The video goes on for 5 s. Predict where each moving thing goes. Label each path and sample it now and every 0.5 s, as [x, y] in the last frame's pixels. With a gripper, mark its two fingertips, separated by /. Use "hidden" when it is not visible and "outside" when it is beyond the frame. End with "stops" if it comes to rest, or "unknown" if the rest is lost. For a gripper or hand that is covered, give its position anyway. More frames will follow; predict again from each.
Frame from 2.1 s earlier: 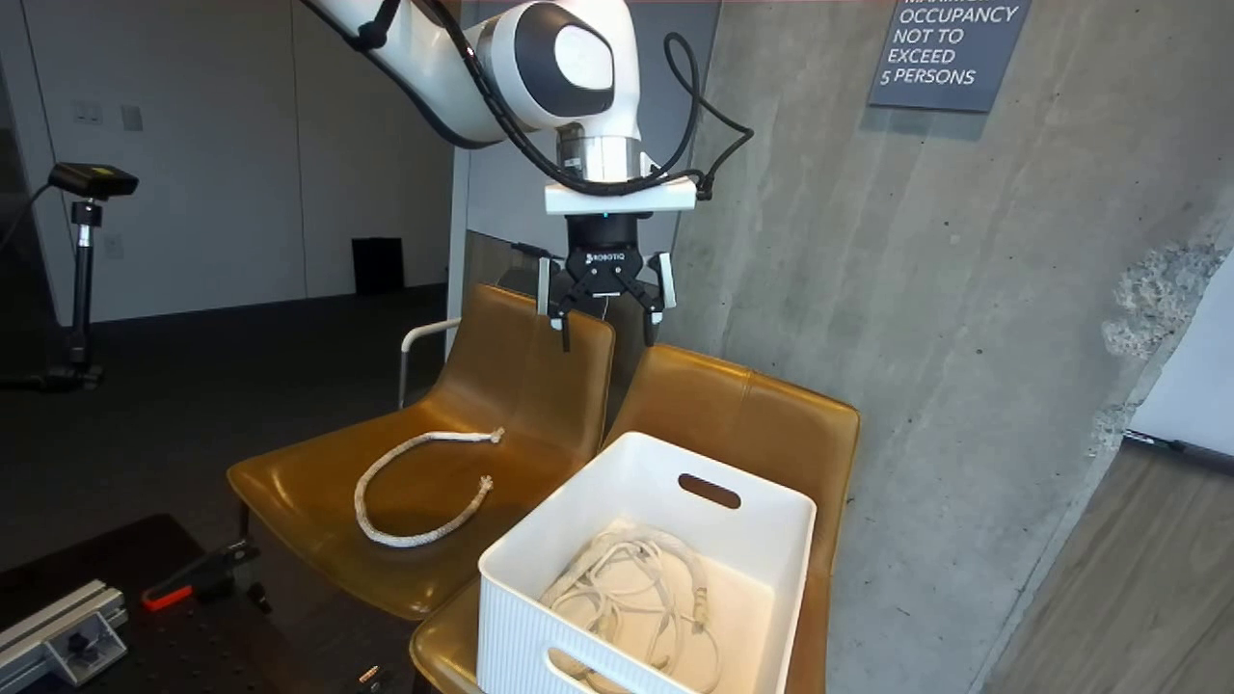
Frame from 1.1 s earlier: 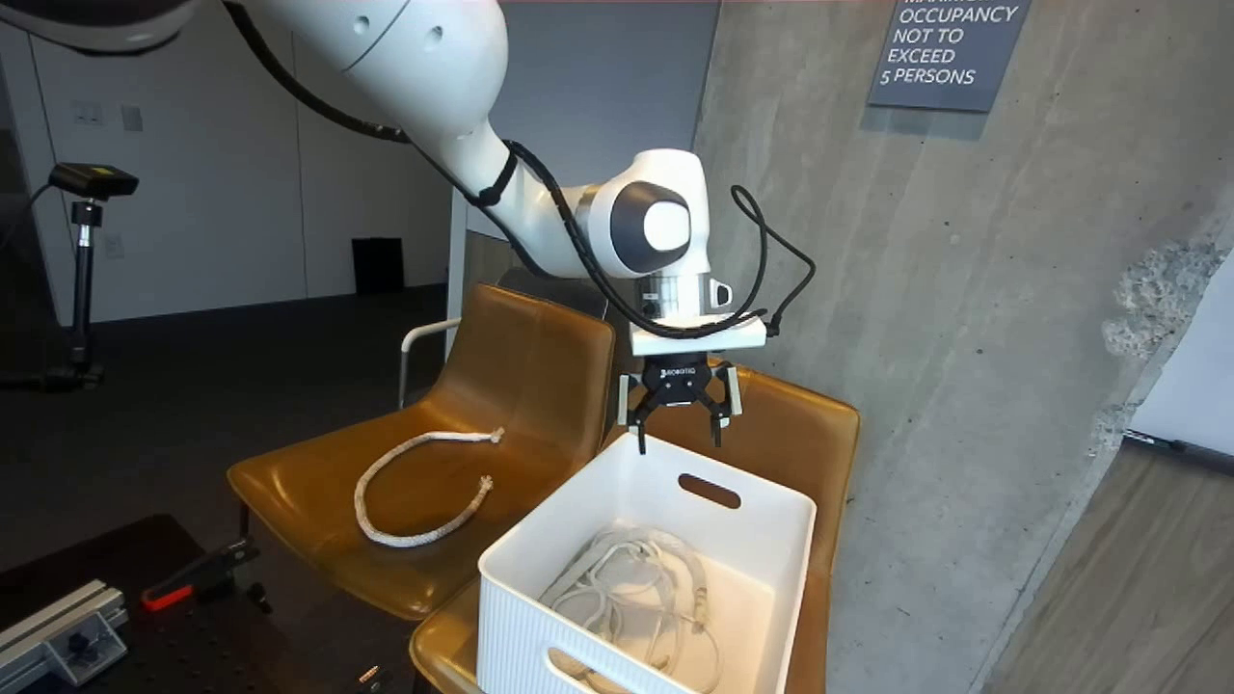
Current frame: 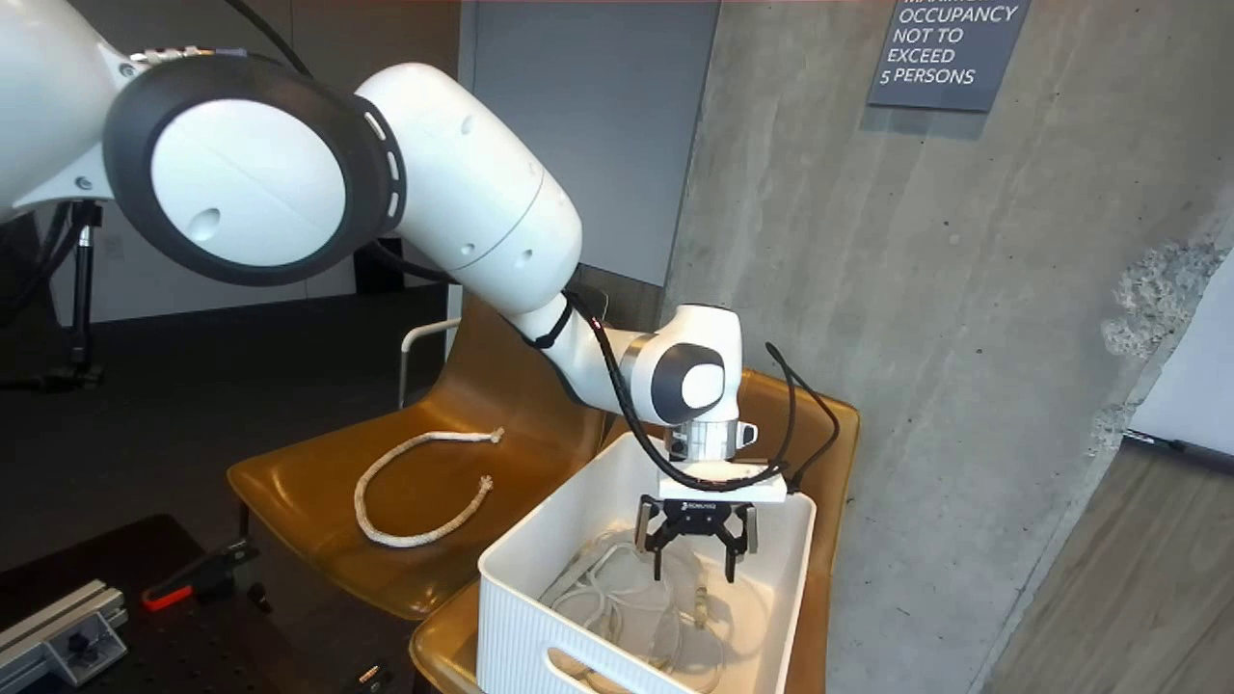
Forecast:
long thin white rope: [632, 605] [632, 605] [634, 606] [634, 605] [629, 600] [624, 595] [614, 568] [590, 508] [544, 409] [502, 401] [461, 394]
gripper: [728, 578]/[661, 577] [724, 608]/[658, 606] [714, 624]/[662, 620] [699, 626]/[684, 625] [688, 629]/[688, 629] [675, 568]/[675, 568] [616, 505]/[616, 505] [587, 351]/[587, 351] [496, 254]/[496, 254] [419, 241]/[419, 241] [389, 252]/[389, 252]

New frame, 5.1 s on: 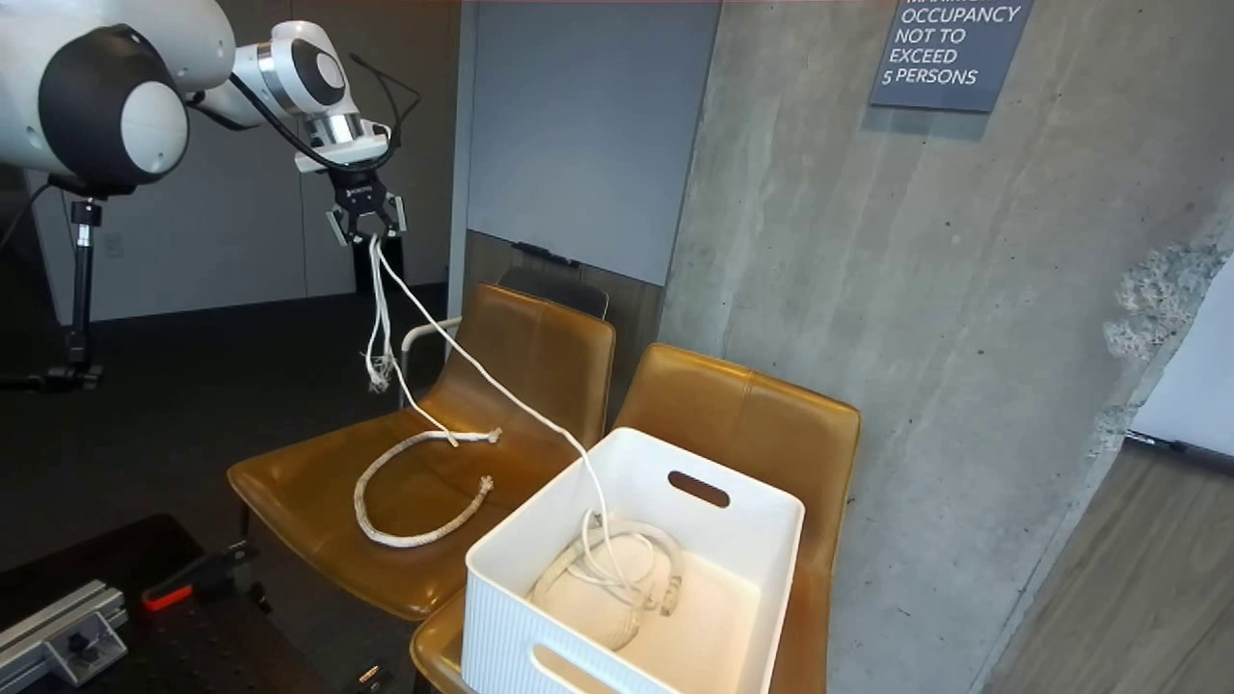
long thin white rope: [455, 393] [468, 414] [481, 434] [494, 455] [505, 476] [505, 478] [505, 478] [505, 478] [503, 474] [496, 461] [490, 447]
gripper: [388, 253]/[388, 253] [420, 261]/[420, 261] [467, 299]/[467, 299] [478, 363]/[478, 363] [509, 396]/[486, 399] [531, 392]/[480, 412] [578, 409]/[534, 439] [601, 442]/[563, 473] [593, 462]/[577, 476] [566, 423]/[565, 424] [484, 380]/[482, 381]

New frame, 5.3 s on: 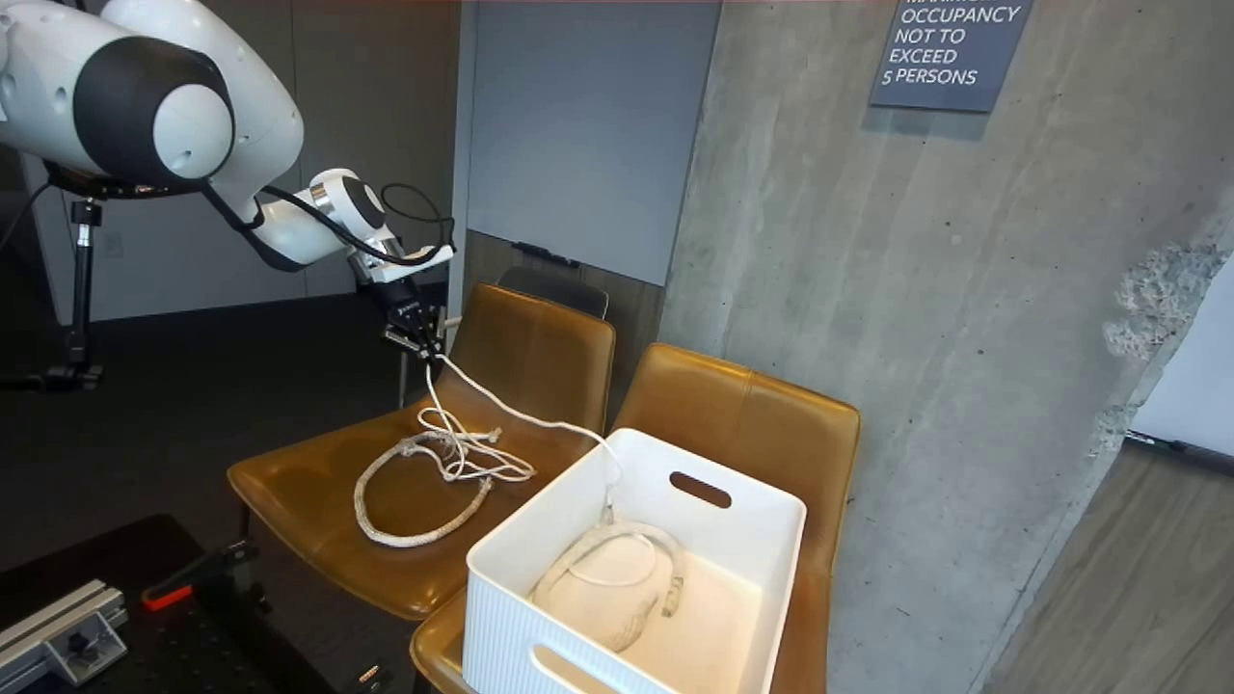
gripper: [443, 363]/[441, 364] [437, 350]/[435, 351] [425, 351]/[423, 352] [459, 391]/[442, 395] [538, 433]/[496, 446] [592, 432]/[553, 455] [602, 439]/[574, 458] [592, 448]/[584, 453] [524, 432]/[523, 433] [460, 407]/[458, 408] [455, 403]/[441, 409]

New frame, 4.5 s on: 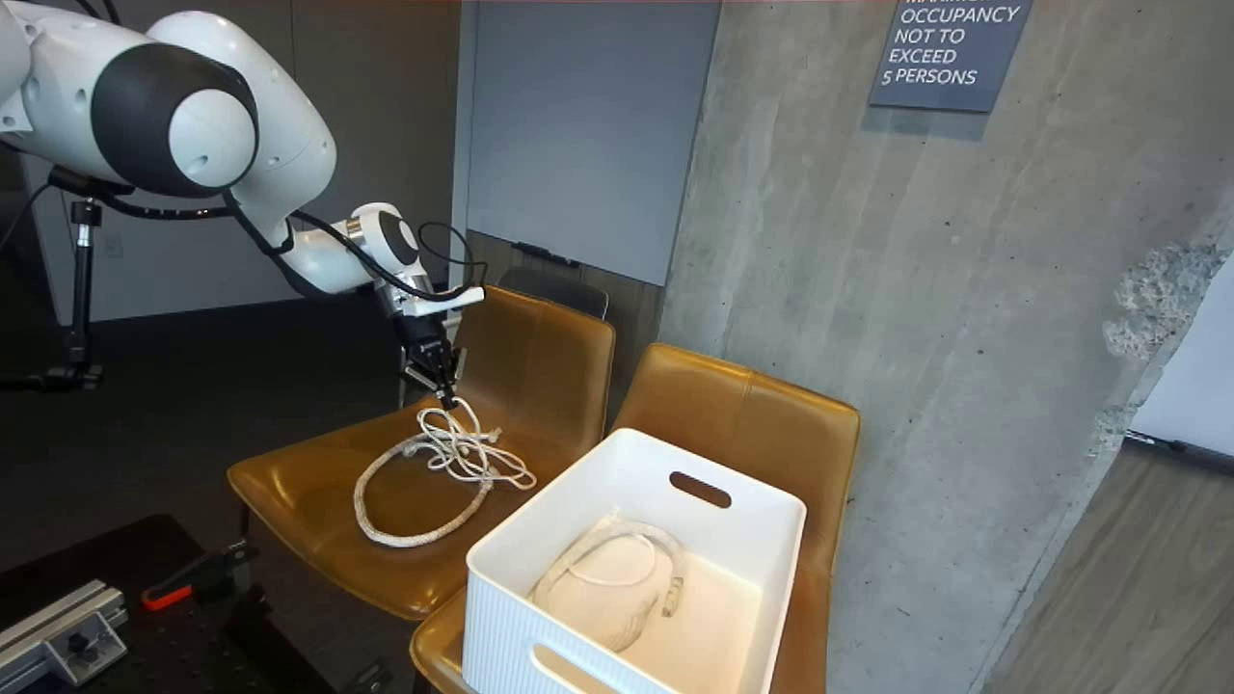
gripper: [457, 406]/[455, 406] [457, 403]/[442, 409] [497, 387]/[456, 397] [535, 385]/[484, 398] [585, 398]/[527, 418] [645, 401]/[591, 417] [652, 400]/[599, 416] [656, 411]/[603, 427] [663, 470]/[608, 486] [663, 529]/[606, 546] [659, 578]/[597, 596]

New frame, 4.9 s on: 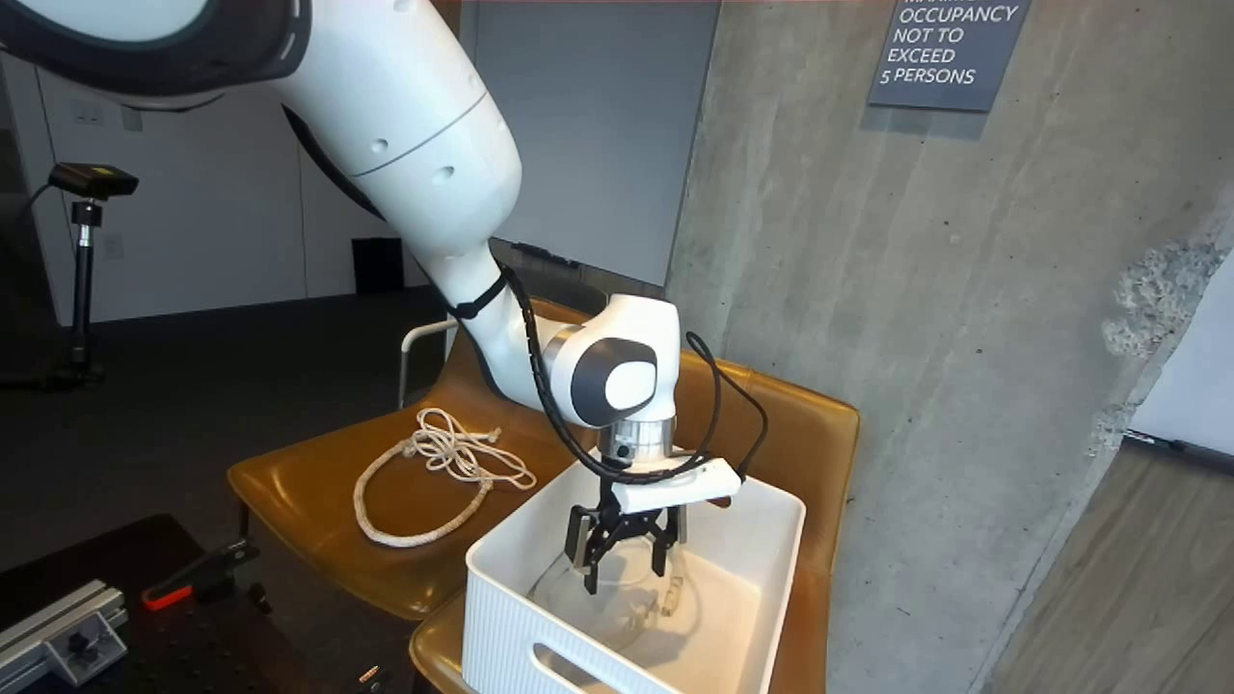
thick cream rope: [605, 584] [605, 584] [605, 584] [605, 584] [605, 584] [605, 584] [605, 584] [609, 585] [616, 585] [622, 586] [640, 531]
short thin white cord: [615, 561] [615, 561] [615, 561] [615, 561] [615, 561] [615, 561] [615, 561] [618, 561] [623, 560] [628, 559] [644, 561]
gripper: [657, 571]/[595, 588] [693, 576]/[634, 603] [703, 580]/[646, 605] [719, 552]/[664, 575] [712, 570]/[652, 584] [703, 582]/[641, 589] [684, 578]/[624, 583] [683, 586]/[629, 591] [678, 592]/[657, 594] [678, 593]/[666, 594] [703, 543]/[692, 545]

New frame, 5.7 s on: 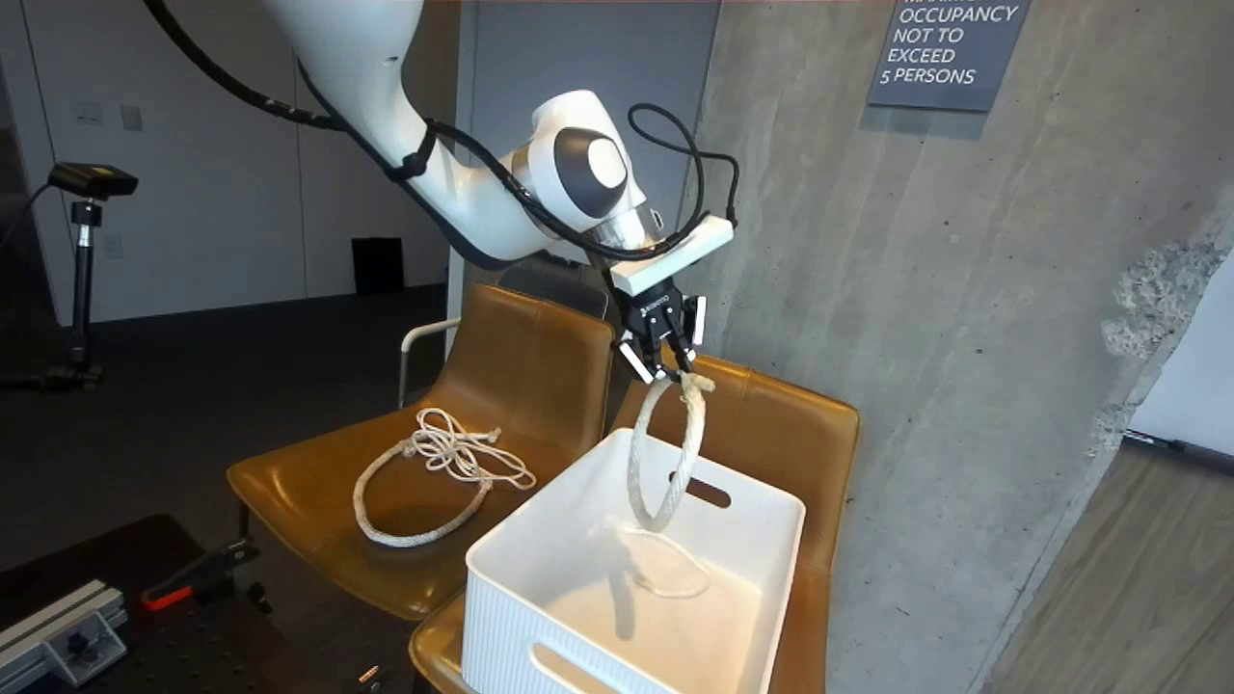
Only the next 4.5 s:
thick cream rope: [667, 443] [559, 416] [450, 389] [407, 415] [430, 472] stops
gripper: [693, 381]/[684, 388] [591, 278]/[583, 286] [442, 290]/[434, 297] [420, 359]/[410, 366] [433, 389]/[403, 405] [437, 395]/[384, 418] [454, 391]/[399, 413] [491, 368]/[435, 392] [505, 362]/[451, 388] [524, 372]/[471, 402]

